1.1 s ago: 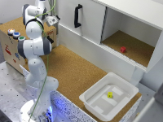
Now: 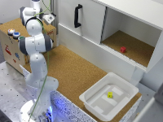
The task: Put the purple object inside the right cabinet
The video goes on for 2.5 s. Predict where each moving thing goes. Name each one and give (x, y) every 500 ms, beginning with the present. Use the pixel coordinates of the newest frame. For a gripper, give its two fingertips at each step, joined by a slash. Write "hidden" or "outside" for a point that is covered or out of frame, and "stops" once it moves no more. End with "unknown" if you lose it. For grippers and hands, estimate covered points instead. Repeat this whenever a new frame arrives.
purple cube: hidden hidden hidden (54, 35) (68, 45) hidden
gripper: (40, 27)/(35, 31) (39, 28)/(37, 30) (43, 27)/(41, 28) (55, 31)/(52, 31) (70, 41)/(67, 41) (93, 50)/(89, 50)

